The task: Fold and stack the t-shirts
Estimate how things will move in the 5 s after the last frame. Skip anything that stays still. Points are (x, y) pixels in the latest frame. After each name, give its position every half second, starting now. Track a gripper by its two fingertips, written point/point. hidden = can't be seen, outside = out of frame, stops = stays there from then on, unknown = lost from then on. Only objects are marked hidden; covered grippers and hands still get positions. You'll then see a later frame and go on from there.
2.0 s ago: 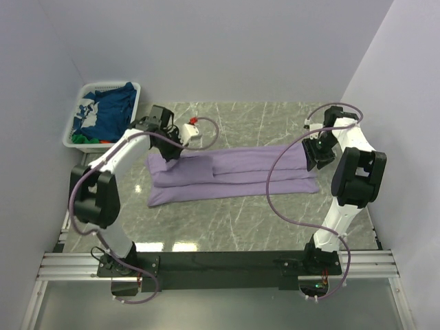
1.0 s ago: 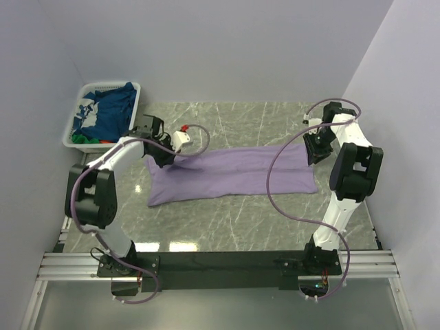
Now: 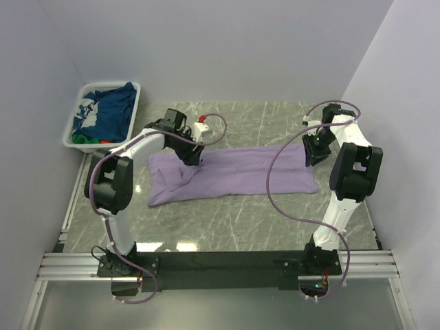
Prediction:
robot's left gripper: (193, 156)/(199, 164) (200, 160)/(204, 165) (203, 161)/(203, 161) (200, 170)/(205, 178) (173, 170)/(179, 174) (165, 164)/(170, 166) (163, 132)/(169, 135) (172, 161)/(175, 161) (188, 133)/(192, 134) (191, 134)/(195, 135) (198, 156)/(201, 157)
robot's right gripper: (306, 166)/(311, 165) (306, 166)/(311, 165) (306, 166)/(311, 165) (303, 165)/(308, 164) (285, 163)/(289, 162) (287, 182)/(291, 180) (279, 174)/(281, 173) (279, 187)/(279, 187) (258, 211)/(259, 211) (251, 196)/(252, 195) (243, 216)/(243, 216)

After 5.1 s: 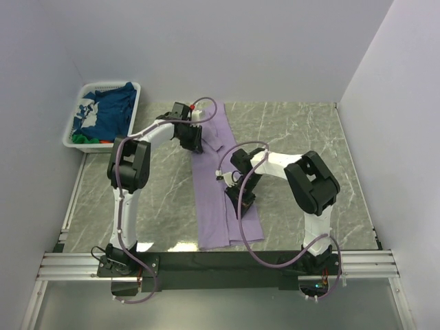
purple t-shirt: (221, 181) (219, 173) (218, 175) (216, 179) (218, 171) stops
robot's left gripper: (199, 152)/(202, 152) (200, 146)/(205, 147) (192, 126)/(198, 128) (199, 131)/(204, 131) (199, 121)/(208, 123) (174, 110)/(184, 115) (169, 193)/(172, 209) (181, 218)/(179, 234) (188, 219)/(184, 234) (193, 229)/(189, 240) (199, 227)/(199, 228)
robot's right gripper: (238, 218)/(238, 218) (231, 208)/(231, 207) (229, 220)/(229, 220) (230, 226)/(231, 226) (232, 209)/(235, 207) (243, 202)/(246, 197) (250, 221)/(250, 207) (246, 234)/(242, 222) (242, 231)/(241, 227) (240, 228)/(240, 228) (244, 226)/(244, 226)

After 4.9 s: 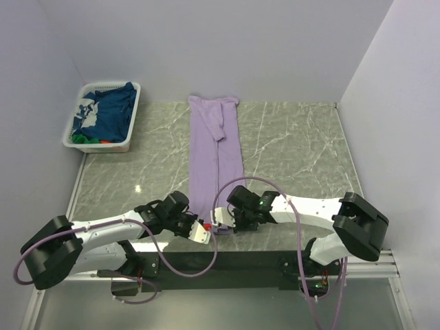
purple t-shirt: (216, 168) (216, 171) (215, 162) (216, 157) (215, 150) stops
robot's left gripper: (199, 227)/(198, 231) (196, 236)/(196, 236) (192, 211)/(192, 211) (193, 181)/(193, 181) (192, 155)/(192, 155) (192, 149)/(192, 149) (184, 135)/(186, 145) (188, 147)/(191, 151) (194, 151)/(197, 150) (193, 161)/(196, 160) (194, 185)/(197, 182)
robot's right gripper: (243, 227)/(243, 227) (243, 230)/(243, 230) (244, 212)/(244, 212) (242, 182)/(242, 182) (236, 157)/(236, 157) (236, 153)/(236, 153) (238, 147)/(241, 137) (228, 154)/(230, 152) (234, 150)/(235, 150) (230, 159)/(233, 160) (228, 182)/(230, 183)

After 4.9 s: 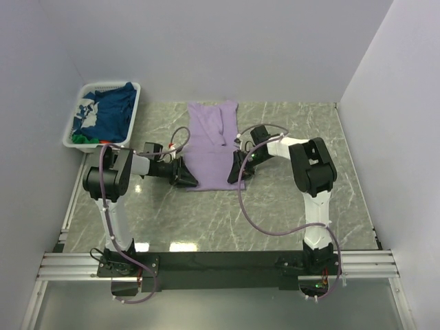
purple t-shirt: (215, 148) (215, 148) (214, 148) (214, 149) (213, 162) (211, 188) (211, 185) (211, 187) (208, 200) (208, 204) (208, 206)
robot's left gripper: (196, 185)/(198, 183) (183, 173)/(186, 179) (188, 191)/(188, 203) (192, 185)/(192, 192) (193, 194)/(193, 194) (185, 230)/(185, 230) (183, 184)/(183, 184) (189, 175)/(189, 175) (183, 190)/(185, 193) (195, 180)/(194, 192) (206, 192)/(204, 202)
robot's right gripper: (228, 182)/(230, 183) (234, 178)/(238, 171) (241, 192)/(243, 181) (240, 187)/(241, 184) (242, 192)/(242, 192) (247, 221)/(247, 221) (238, 186)/(238, 186) (235, 182)/(235, 182) (235, 204)/(236, 201) (216, 164)/(219, 161) (210, 175)/(214, 173)

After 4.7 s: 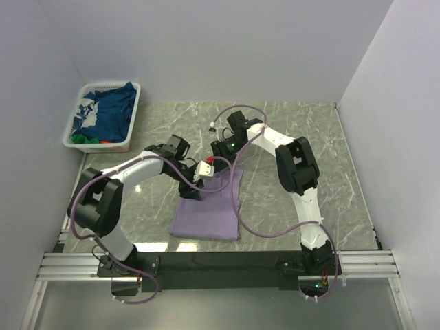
purple t-shirt: (208, 206) (208, 206) (208, 206) (208, 203) (208, 199) (208, 197) (209, 194) (209, 192) (209, 190) (210, 187) (209, 186)
robot's left gripper: (203, 187)/(201, 199) (208, 194)/(206, 200) (206, 196)/(206, 196) (207, 185)/(207, 185) (208, 175)/(208, 175) (208, 178)/(208, 178) (209, 161)/(209, 161) (210, 162)/(210, 162) (210, 159)/(210, 159) (213, 159)/(213, 159) (208, 144)/(209, 157)
robot's right gripper: (212, 173)/(216, 171) (210, 176)/(214, 175) (209, 170)/(215, 168) (210, 178)/(211, 178) (211, 177)/(212, 177) (212, 172)/(212, 172) (210, 177)/(210, 177) (217, 170)/(218, 170) (216, 169)/(217, 169) (218, 168)/(219, 168) (236, 150)/(242, 149)

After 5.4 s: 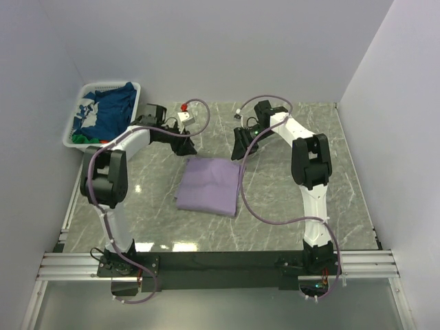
robot's left gripper: (194, 146)/(197, 153) (196, 157)/(199, 161) (196, 159)/(198, 162) (195, 160)/(198, 162) stops
robot's right gripper: (231, 159)/(236, 159) (230, 166)/(236, 166) (231, 165)/(236, 165) (232, 163)/(238, 162) (233, 165)/(237, 165) (233, 165)/(238, 165) (232, 167)/(238, 167) (232, 168)/(236, 169) (235, 169)/(238, 169) (238, 168)/(238, 168) (243, 165)/(243, 165)

